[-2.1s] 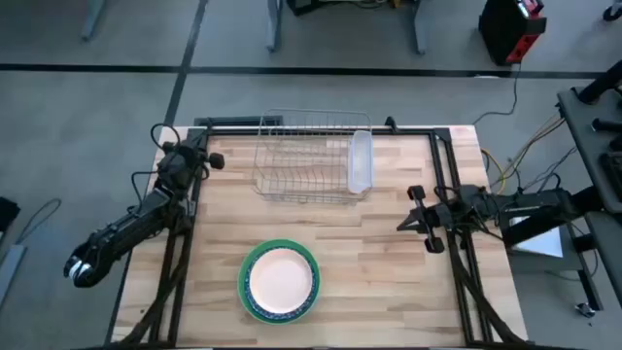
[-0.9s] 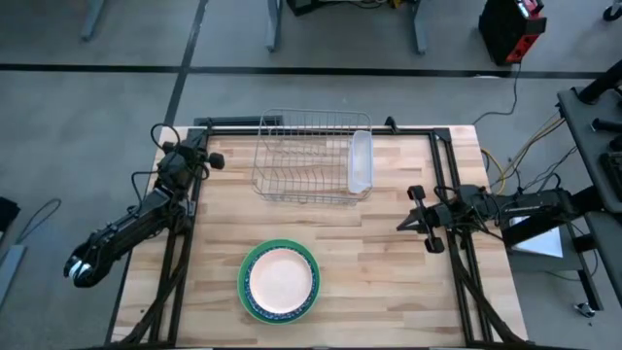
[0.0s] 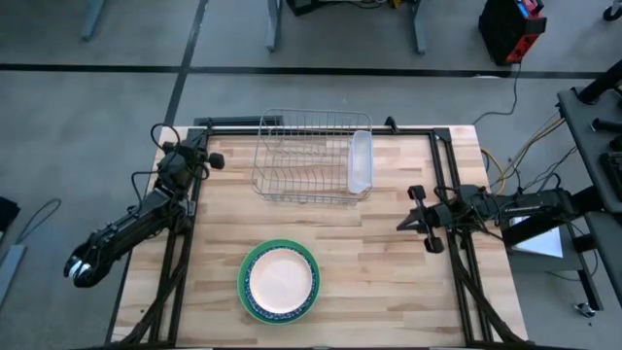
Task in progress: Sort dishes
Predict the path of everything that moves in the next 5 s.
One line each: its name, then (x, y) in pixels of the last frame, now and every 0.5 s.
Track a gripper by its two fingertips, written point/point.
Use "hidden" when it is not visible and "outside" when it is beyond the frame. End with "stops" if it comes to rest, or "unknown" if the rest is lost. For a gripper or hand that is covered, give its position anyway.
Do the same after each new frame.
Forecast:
left gripper: (207, 131)/(207, 131) (207, 131)/(207, 131) (207, 131)/(207, 131) (207, 131)/(207, 131) (207, 131)/(207, 131) (224, 141)/(224, 142) (239, 157)/(239, 158) (242, 163)/(242, 164) (242, 170)/(242, 171) (244, 189)/(244, 190) (249, 216)/(249, 218)
right gripper: (397, 228)/(397, 230) (395, 222)/(395, 224) (395, 222)/(395, 224) (395, 222)/(395, 224) (395, 222)/(395, 224) (393, 215)/(393, 217) (394, 215)/(394, 217) (394, 215)/(394, 217) (404, 208)/(404, 210) (401, 205)/(401, 207) (385, 206)/(385, 208)

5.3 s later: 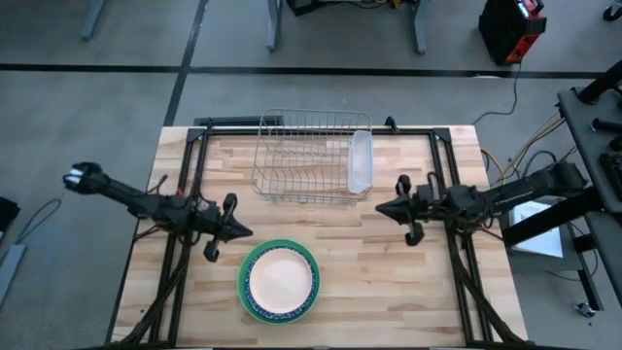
left gripper: (253, 232)/(253, 234) (256, 242)/(256, 244) (261, 231)/(261, 233) (263, 252)/(262, 254) (263, 259)/(263, 261) (264, 255)/(263, 258) (267, 250)/(270, 259) (269, 245)/(275, 260) (272, 237)/(279, 252) (278, 225)/(286, 239) (283, 213)/(292, 227)
right gripper: (375, 207)/(375, 209) (347, 221)/(347, 223) (342, 220)/(342, 222) (339, 268)/(339, 270) (340, 271)/(340, 273) (346, 258)/(346, 260) (354, 241)/(354, 243) (359, 231)/(359, 233) (358, 233)/(358, 235) (354, 240)/(354, 242) (354, 244)/(354, 246)

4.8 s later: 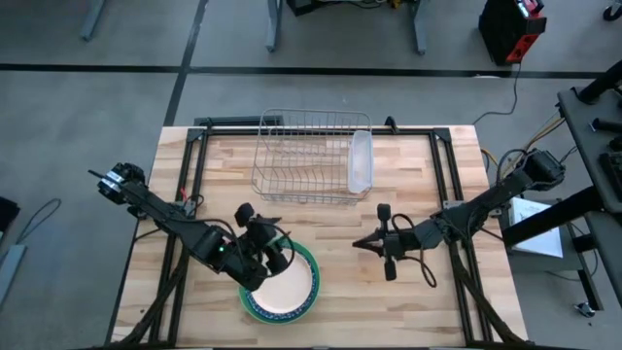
left gripper: (282, 218)/(291, 231) (284, 209)/(294, 221) (285, 207)/(296, 219) (294, 213)/(306, 225) (306, 219)/(317, 231) (315, 218)/(327, 231) (324, 218)/(336, 230) (328, 215)/(341, 227) (333, 213)/(345, 224) (340, 216)/(349, 229) (342, 221)/(349, 236)
right gripper: (352, 244)/(352, 246) (355, 245)/(355, 247) (357, 243)/(357, 245) (363, 243)/(363, 245) (370, 242)/(370, 243) (381, 239)/(381, 241) (393, 236)/(393, 238) (394, 239)/(394, 241) (395, 242)/(395, 244) (395, 241)/(395, 243) (393, 235)/(393, 237)

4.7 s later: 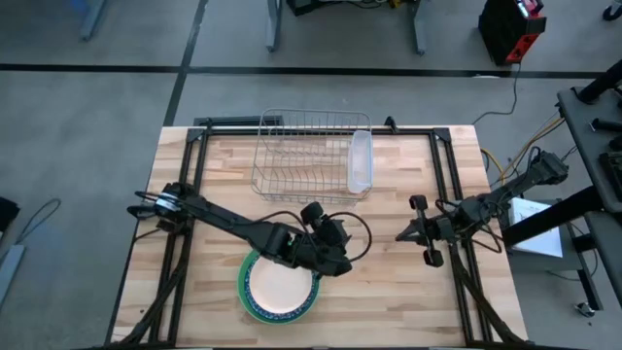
left gripper: (343, 221)/(351, 235) (341, 221)/(348, 236) (339, 225)/(347, 241) (340, 226)/(348, 242) (342, 224)/(349, 241) (344, 224)/(351, 239) (344, 223)/(351, 238) (343, 217)/(351, 231) (343, 214)/(352, 227) (344, 207)/(354, 219) (347, 207)/(358, 218)

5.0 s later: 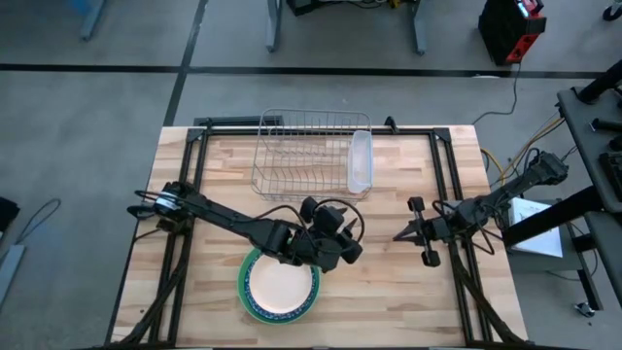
left gripper: (347, 207)/(358, 218) (317, 232)/(324, 246) (290, 245)/(296, 264) (271, 249)/(278, 269) (258, 254)/(265, 270) (255, 256)/(261, 271) (250, 271)/(257, 281) stops
right gripper: (393, 238)/(393, 240) (392, 239)/(392, 241) (391, 236)/(391, 238) (390, 228)/(390, 230) (388, 216)/(388, 218) (378, 213)/(378, 215) (353, 228)/(353, 230) (331, 247)/(330, 252) (314, 259)/(314, 272) (299, 274)/(304, 282) (295, 281)/(299, 285)

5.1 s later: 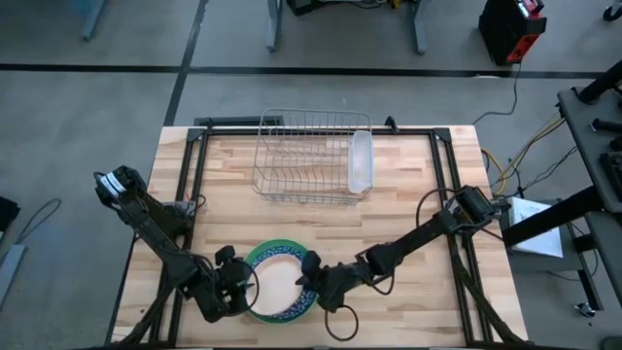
pink plate: (274, 284) (288, 258) (328, 231) (356, 243) (365, 246) stops
left gripper: (249, 272)/(256, 285) (247, 262)/(251, 281) (245, 255)/(250, 271) (246, 255)/(250, 269) (247, 255)/(250, 270) (249, 266)/(252, 281) (254, 277)/(257, 289) (259, 278)/(261, 290) (264, 277)/(266, 290) (267, 274)/(268, 287) (268, 270)/(270, 284)
right gripper: (295, 282)/(298, 285) (309, 272)/(311, 274) (342, 254)/(344, 256) (367, 265)/(369, 267) (374, 267)/(374, 273) (384, 262)/(379, 268) (356, 255)/(351, 266) (337, 247)/(332, 257) (327, 248)/(322, 258) (319, 253)/(315, 264) (313, 258)/(311, 264)

